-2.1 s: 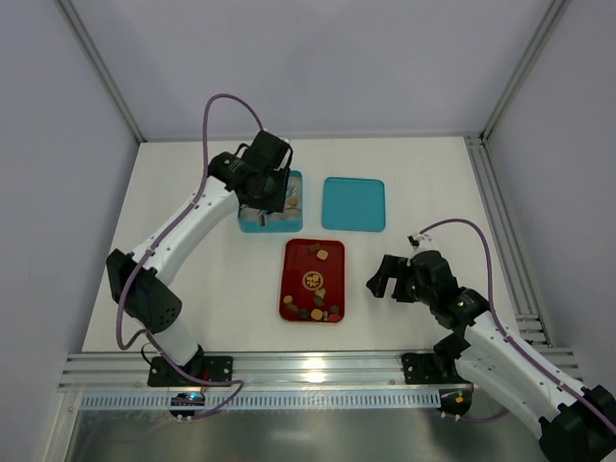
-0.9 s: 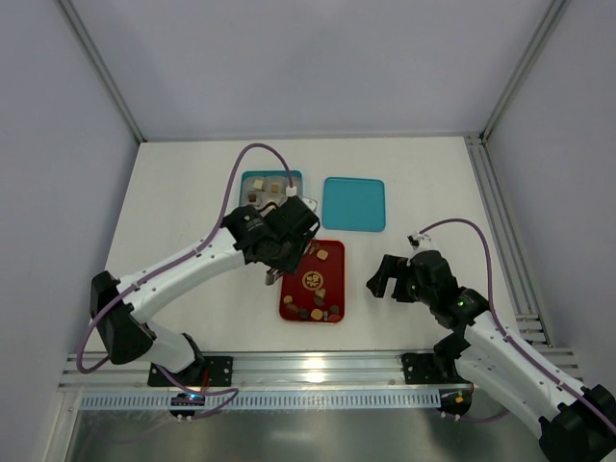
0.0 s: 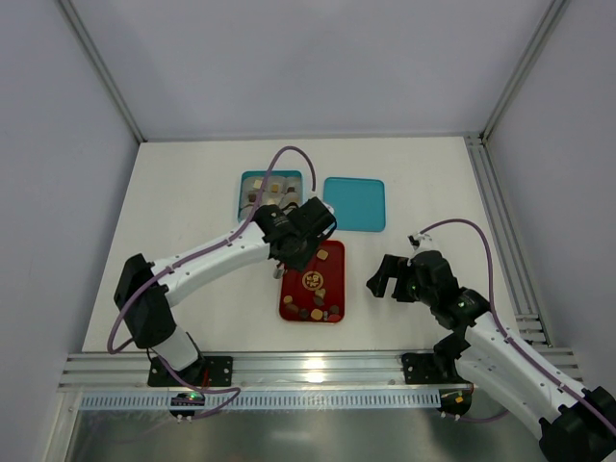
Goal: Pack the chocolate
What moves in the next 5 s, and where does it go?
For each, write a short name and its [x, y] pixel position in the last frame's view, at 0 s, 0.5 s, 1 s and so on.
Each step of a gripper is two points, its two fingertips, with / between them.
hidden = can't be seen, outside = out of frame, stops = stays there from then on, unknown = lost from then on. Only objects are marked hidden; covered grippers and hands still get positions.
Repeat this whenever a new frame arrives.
robot's left gripper: [288, 258]/[300, 265] [289, 256]/[300, 264] [289, 255]/[299, 262] [292, 256]/[302, 263] [293, 257]/[304, 264] [293, 261]/[303, 268] [294, 262]/[304, 269] [295, 260]/[306, 266] [298, 259]/[310, 265] stops

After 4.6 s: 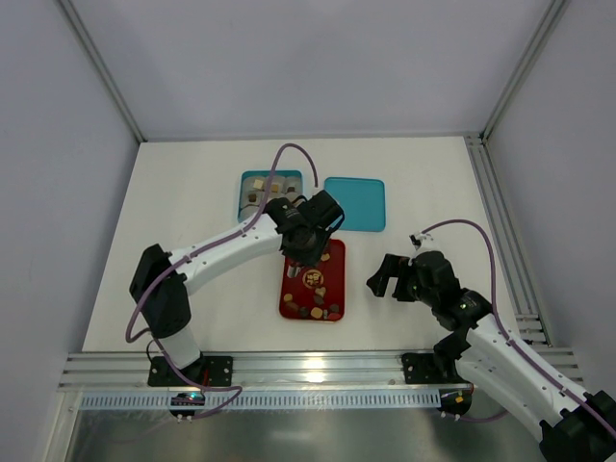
metal tongs: [306, 257] [308, 260] [309, 262] [305, 262] [300, 262] [301, 264] [302, 263] [302, 263] [302, 260] [302, 255] [298, 246]

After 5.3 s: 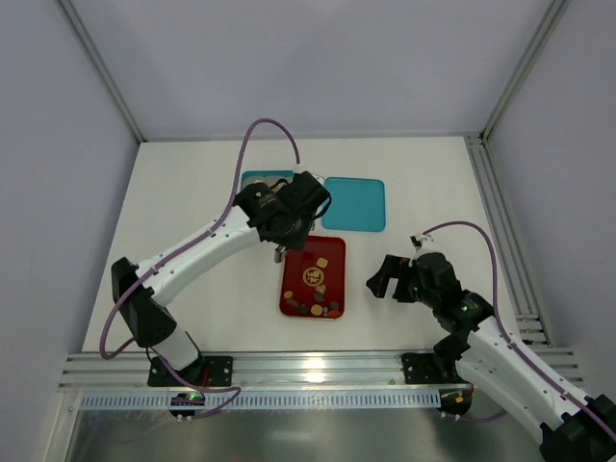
metal tongs: [294, 239] [275, 215] [281, 215] [281, 219] [281, 222] [281, 221] [260, 212] [216, 196] [195, 191] [198, 203] [198, 213]
robot's left gripper: [289, 241]/[298, 244] [268, 216]/[278, 218] [276, 220]/[285, 223] [275, 225]/[284, 228] [274, 227]/[285, 231] [273, 227]/[285, 230] [269, 216]/[282, 219] [206, 194]/[220, 191] [194, 204]/[207, 200] [195, 216]/[212, 211] [193, 224]/[218, 217]

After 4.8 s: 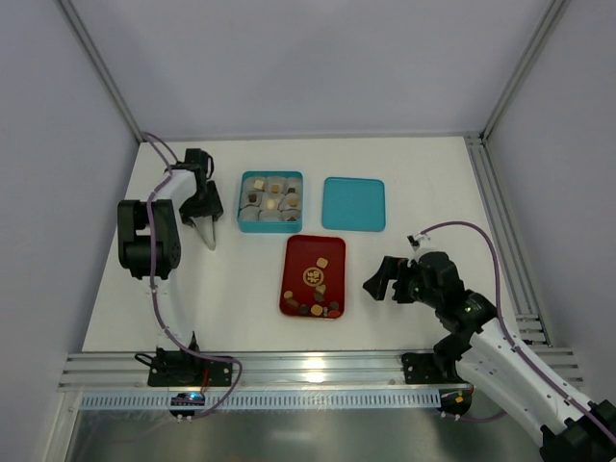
teal lid: [353, 204] [353, 204] [353, 204] [353, 204] [353, 204] [354, 202] [359, 200] [367, 200] [365, 201] [362, 203] [357, 200]
robot's left gripper: [195, 224]/[215, 219] [188, 226]/[214, 218] [177, 186]/[207, 174] [257, 219]/[287, 218] [267, 221]/[296, 221] [293, 208]/[320, 206] [318, 188]/[344, 185] [326, 184]/[351, 181] [330, 191]/[353, 187] [337, 202]/[351, 196] [345, 186]/[349, 183]
robot's right gripper: [365, 284]/[391, 285] [365, 281]/[392, 282] [361, 228]/[391, 234] [374, 199]/[394, 206] [377, 206]/[387, 209] [383, 206]/[383, 206] [391, 211]/[391, 211] [399, 203]/[399, 203] [398, 209]/[398, 209] [394, 209]/[394, 209] [392, 212]/[392, 212]

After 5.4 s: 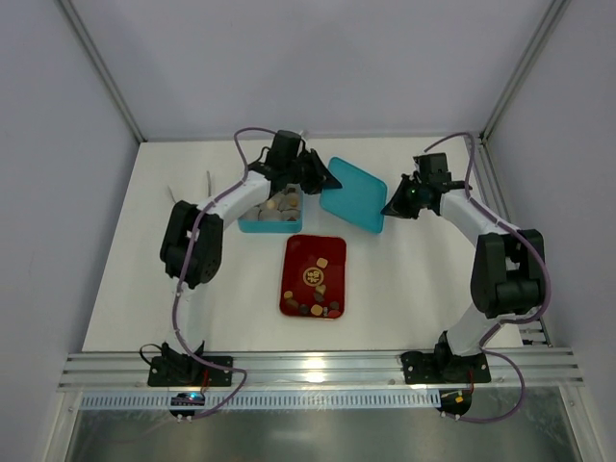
teal lid: [353, 195] [343, 204] [334, 207] [328, 204] [324, 205] [322, 204] [326, 199] [312, 169] [279, 153] [257, 169] [260, 178]
robot's left gripper: [340, 187]/[341, 187] [330, 194]/[331, 193] [317, 203]/[318, 202] [311, 197]/[312, 197] [308, 198]/[309, 198] [307, 197]/[308, 195] [288, 189]/[307, 173] [226, 139]/[241, 119] [212, 168]/[232, 150] [214, 176]/[234, 160] [218, 188]/[238, 173]
robot's right gripper: [382, 212]/[382, 212] [360, 206]/[380, 212] [339, 221]/[365, 214] [313, 243]/[334, 226] [320, 230]/[329, 218] [321, 222]/[323, 220] [325, 218]/[326, 217] [310, 185]/[312, 183] [278, 153]/[279, 153] [267, 166]/[267, 167] [272, 177]/[273, 178]

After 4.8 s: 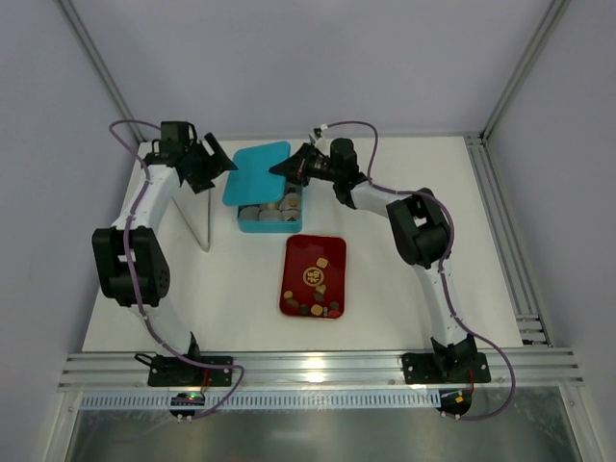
teal lid: [257, 173] [262, 183] [266, 186] [267, 191] [272, 193] [273, 194] [276, 194] [279, 195] [281, 195] stops
teal box with paper cups: [270, 201] [270, 201] [271, 202] [273, 203] [274, 203] [274, 203] [276, 203] [279, 203] [281, 203] stops
robot's left gripper: [216, 183]/[236, 167] [221, 190]/[240, 175] [230, 199]/[247, 186] [234, 199]/[252, 186] [241, 200]/[258, 188] [243, 201]/[260, 189] [245, 201]/[263, 189] [248, 197]/[267, 186] [249, 201]/[268, 191] [252, 199]/[272, 189] [255, 199]/[275, 190]
robot's right gripper: [269, 171]/[270, 172] [275, 180]/[276, 181] [280, 181]/[280, 182] [282, 187]/[282, 188] [288, 190]/[289, 193] [297, 190]/[298, 196] [303, 192]/[305, 197] [308, 194]/[311, 199] [311, 196]/[314, 202] [318, 197]/[322, 204] [319, 200]/[326, 210]

